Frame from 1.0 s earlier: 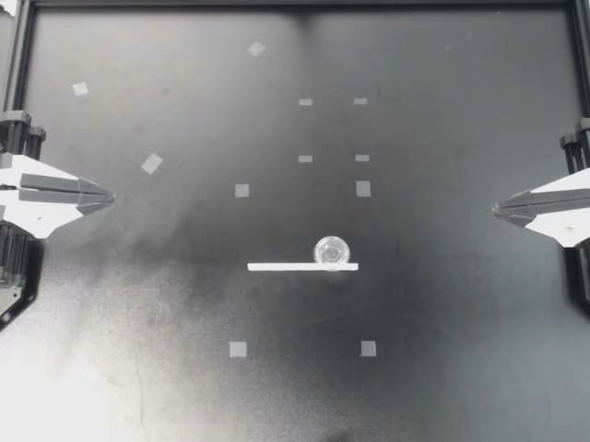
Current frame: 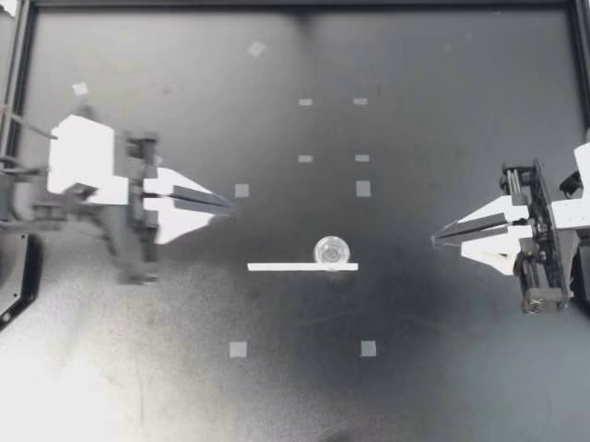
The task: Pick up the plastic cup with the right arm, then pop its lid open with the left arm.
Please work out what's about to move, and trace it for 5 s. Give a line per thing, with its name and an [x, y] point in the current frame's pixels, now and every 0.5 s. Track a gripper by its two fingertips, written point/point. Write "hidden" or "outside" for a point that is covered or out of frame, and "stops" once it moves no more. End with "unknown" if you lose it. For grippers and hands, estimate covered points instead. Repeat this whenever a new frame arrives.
translucent plastic cup: [332, 254] [332, 254] [332, 254] [332, 254] [332, 254] [331, 254] [330, 254] [331, 253] [331, 252] [335, 243] [332, 240]
clear round plastic lid: [332, 252] [332, 252] [332, 252] [332, 252] [332, 252] [330, 252] [327, 251] [325, 251] [323, 251] [329, 241] [330, 236]
robot's left gripper: [217, 206]/[217, 207] [289, 231]/[289, 232] [308, 249]/[308, 250] [316, 252]/[316, 253] [316, 246]/[316, 247] [313, 244]/[313, 245] [313, 243]/[313, 244] [313, 244]/[313, 245] [308, 238]/[308, 239] [272, 210]/[277, 237] [294, 242]/[285, 234]
robot's right gripper: [444, 241]/[443, 230] [426, 273]/[424, 226] [372, 284]/[376, 241] [356, 285]/[364, 240] [353, 275]/[362, 228] [345, 277]/[355, 230] [337, 278]/[346, 231] [335, 275]/[343, 236] [335, 267]/[340, 244] [343, 261]/[344, 236] [342, 252]/[340, 221]

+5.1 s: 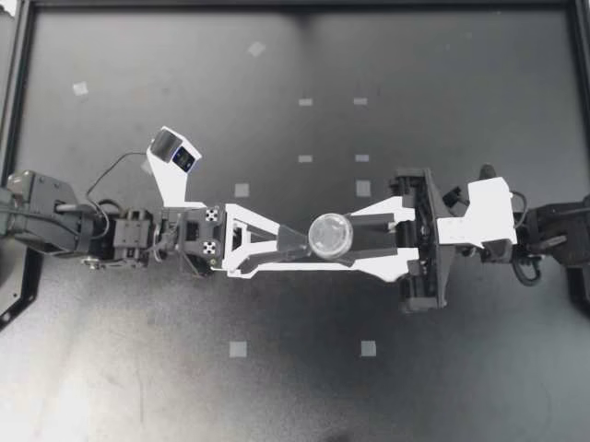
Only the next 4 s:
translucent plastic cup: [331, 239] [337, 266] [342, 261] [346, 256] stops
clear round plastic lid: [330, 235] [372, 274] [345, 317] [317, 361] [295, 395] stops
robot's left gripper: [298, 248]/[291, 240] [298, 239]/[285, 239] [274, 211]/[266, 253] [266, 204]/[262, 262] stops
robot's right gripper: [338, 256]/[336, 225] [340, 280]/[337, 254] [346, 276]/[342, 248] stops

